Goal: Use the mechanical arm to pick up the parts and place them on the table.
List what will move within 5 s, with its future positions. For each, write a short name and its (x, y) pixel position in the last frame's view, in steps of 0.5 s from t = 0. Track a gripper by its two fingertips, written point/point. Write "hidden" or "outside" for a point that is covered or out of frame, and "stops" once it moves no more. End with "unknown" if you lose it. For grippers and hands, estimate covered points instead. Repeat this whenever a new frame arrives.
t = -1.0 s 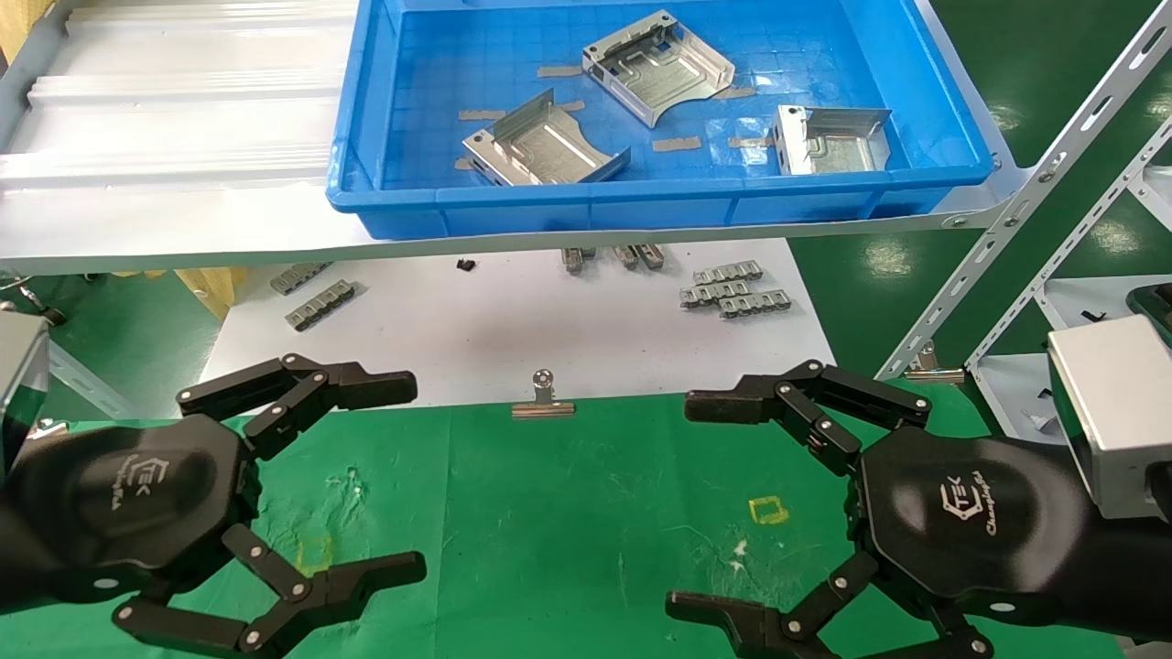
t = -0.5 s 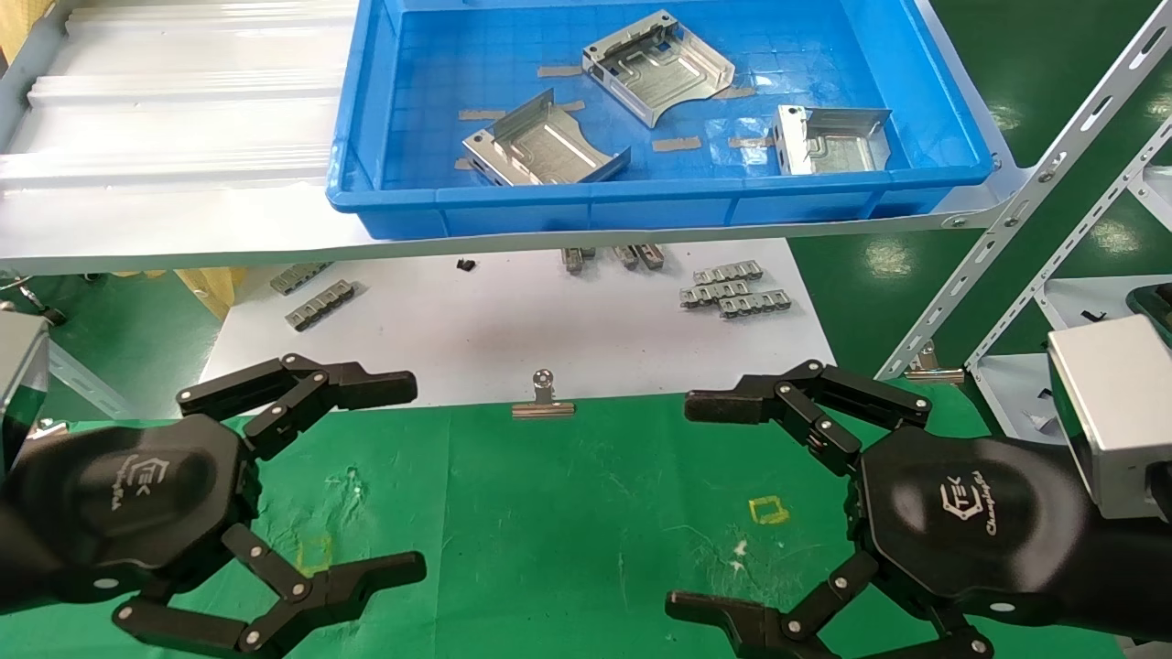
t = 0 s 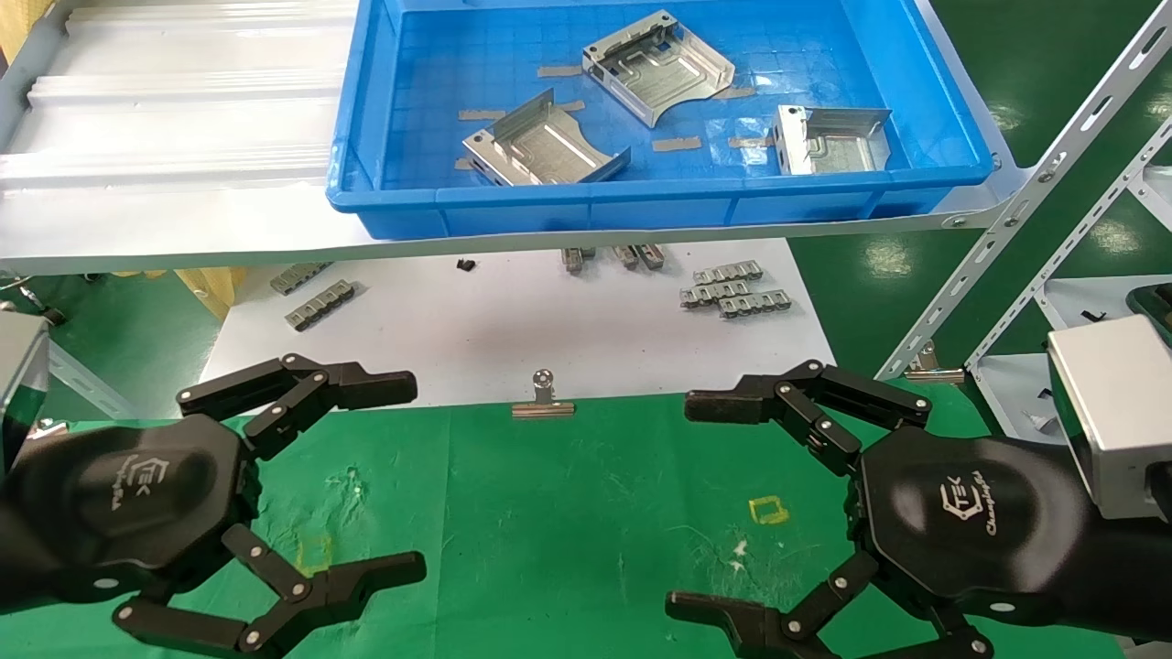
silver stamped metal bracket: (657, 68) (657, 68) (657, 68) (657, 68) (657, 68) (657, 68) (657, 68) (657, 68) (651, 68) (633, 31) (610, 4)
robot's left gripper: (420, 558)/(423, 391) (423, 554)/(425, 393) (438, 530)/(437, 408) (452, 491)/(451, 438) (455, 470)/(454, 457) stops
robot's right gripper: (690, 626)/(694, 459) (690, 626)/(694, 459) (690, 626)/(694, 459) (689, 615)/(694, 451) (622, 260)/(667, 170) (585, 103)/(640, 48) (598, 118)/(650, 70) (596, 116)/(636, 87) (593, 114)/(609, 103) (591, 79)/(595, 76) (592, 39)/(595, 36)

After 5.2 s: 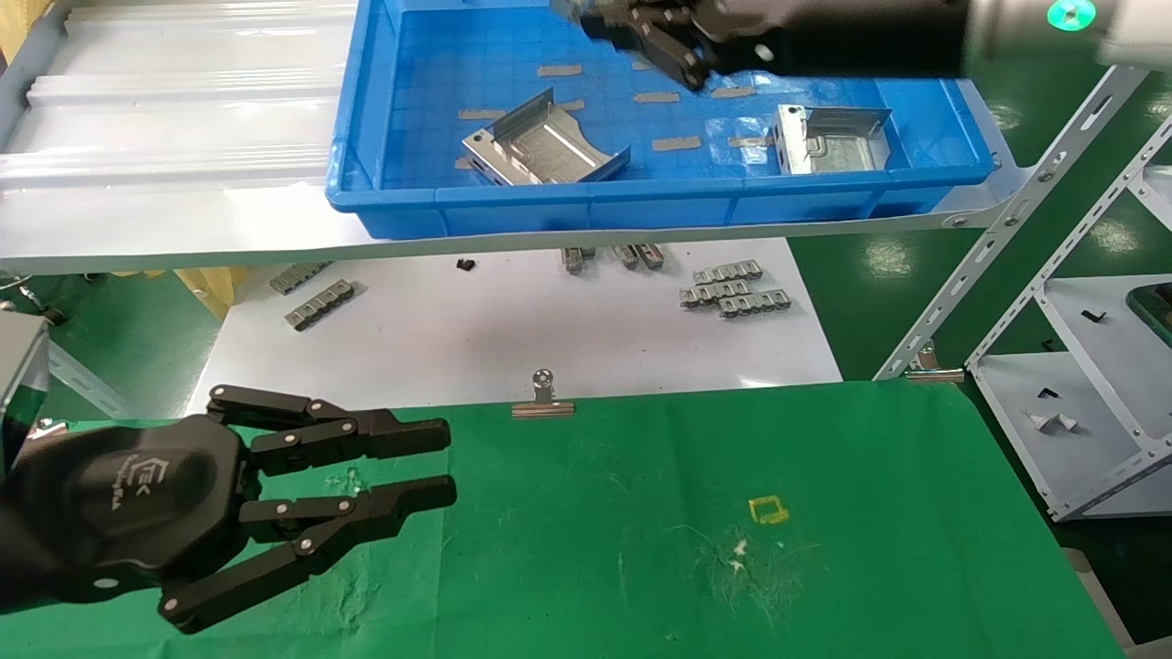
silver stamped metal bracket: (601, 2) (687, 256) (743, 418) (781, 495) (782, 473) (772, 489) (770, 500) stops
robot's left gripper: (454, 479)/(453, 449) (446, 513)/(445, 421) (428, 547)/(429, 397) (421, 558)/(423, 391) stops
robot's right gripper: (602, 89)/(604, 85) (690, 387)/(690, 381) (772, 594)/(770, 588) (787, 554)/(786, 549) (775, 535)/(774, 531) (779, 567)/(778, 563) (772, 550)/(769, 536) (757, 517)/(753, 474) (752, 535)/(747, 460) (703, 546)/(704, 454) (673, 546)/(681, 443)

